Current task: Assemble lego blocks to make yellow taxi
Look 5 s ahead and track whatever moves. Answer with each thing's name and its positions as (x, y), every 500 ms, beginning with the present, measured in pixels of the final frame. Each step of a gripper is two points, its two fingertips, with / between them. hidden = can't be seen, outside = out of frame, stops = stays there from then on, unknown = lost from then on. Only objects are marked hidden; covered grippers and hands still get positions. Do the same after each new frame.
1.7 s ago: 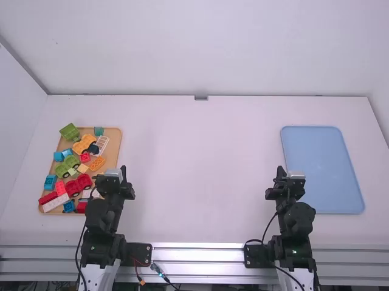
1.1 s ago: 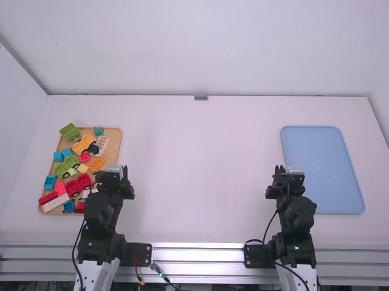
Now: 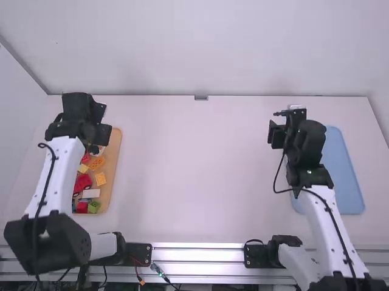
yellow wheeled car base: hidden hidden (84, 144) (84, 144) (84, 144) (84, 144) (85, 144) (91, 141) (117, 129) (152, 127) (196, 166)
robot's left gripper: (85, 130)/(105, 134) (69, 128)/(93, 134) (68, 136)/(87, 144) (70, 140)/(84, 147) (73, 140)/(84, 147) (73, 144)/(85, 151) (72, 143)/(83, 151) (76, 148)/(83, 152) (78, 130)/(87, 134) (141, 121)/(146, 133) (193, 156)/(191, 169)
robot's right gripper: (271, 121)/(292, 119) (263, 106)/(289, 102) (255, 102)/(281, 97) (255, 102)/(281, 97) (254, 103)/(280, 97) (252, 103)/(278, 97) (250, 104)/(276, 98) stops

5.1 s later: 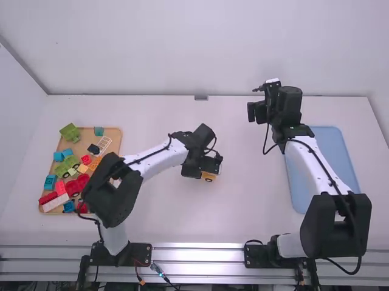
robot's left gripper: (197, 162)/(195, 174) (195, 163)/(195, 174) (190, 164)/(189, 187) (153, 121)/(168, 140) (76, 124)/(101, 134) (65, 152)/(91, 146) (71, 179)/(91, 164) (78, 181)/(95, 166) (85, 182)/(99, 171) (79, 178)/(92, 167) (75, 173)/(85, 163)

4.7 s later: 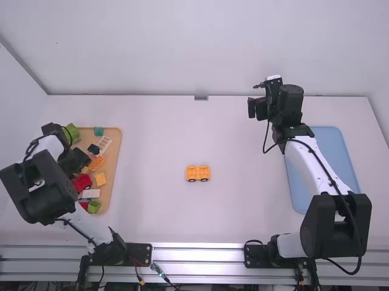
robot's left gripper: (76, 176)/(87, 166) (75, 172)/(84, 164) (76, 172)/(84, 163) (80, 175)/(88, 166) (81, 175)/(88, 167) (82, 172)/(87, 167) (82, 158)/(88, 153) (134, 162)/(139, 157) (166, 174)/(169, 168) (171, 181)/(172, 175) (170, 184)/(173, 161)

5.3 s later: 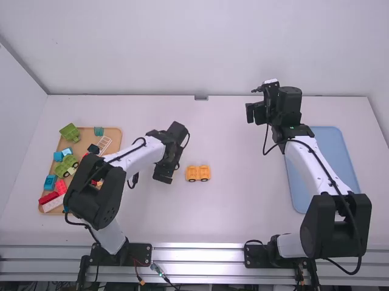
pale yellow square brick: (171, 172) (171, 172) (171, 172) (171, 172) (171, 172) (171, 172) (171, 172) (171, 175) (174, 162) (182, 165) (189, 168)
robot's left gripper: (166, 181)/(173, 159) (157, 115)/(183, 125) (167, 125)/(169, 149) (167, 149)/(167, 173) (169, 156)/(169, 177) (171, 161)/(170, 177) (171, 168)/(171, 176) (172, 173)/(171, 179) (175, 160)/(174, 166) (190, 163)/(188, 170) (196, 169)/(196, 176)
robot's right gripper: (246, 105)/(272, 98) (246, 104)/(272, 98) (246, 105)/(272, 99) (238, 107)/(262, 99) (234, 108)/(259, 100) (234, 109)/(258, 100) (234, 109)/(258, 101) (231, 117)/(253, 105) (217, 158)/(225, 135) (210, 173)/(212, 151) (207, 181)/(206, 158)

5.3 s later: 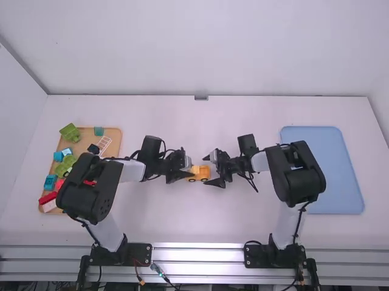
robot's left gripper: (193, 167)/(194, 174) (190, 168)/(191, 175) (192, 168)/(193, 174) (193, 167)/(193, 174) (192, 166)/(193, 173) (192, 157)/(192, 180) (189, 153)/(190, 175) (190, 166)/(190, 166) (195, 166)/(195, 166) stops
robot's right gripper: (204, 183)/(203, 160) (198, 182)/(198, 161) (198, 179)/(198, 164) stops

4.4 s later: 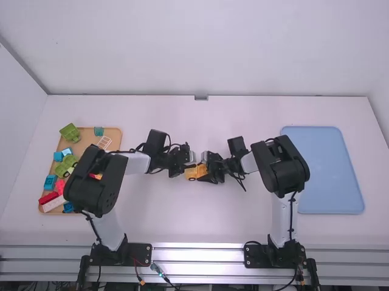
robot's left gripper: (196, 166)/(196, 166) (192, 167)/(192, 167) (195, 170)/(195, 170) (194, 171)/(194, 171) (193, 170)/(193, 170) (179, 126)/(185, 148) (152, 126)/(168, 134) (102, 166)/(125, 156) (93, 170)/(113, 164) (93, 182)/(104, 177) (99, 185)/(107, 181)
robot's right gripper: (198, 178)/(198, 166) (197, 178)/(198, 166) (197, 178)/(198, 166) (197, 178)/(197, 166) (197, 178)/(197, 167) (197, 178)/(198, 164) (206, 180)/(210, 162) (223, 161)/(233, 142) (223, 157)/(232, 137) (222, 155)/(231, 134) (223, 154)/(232, 132)

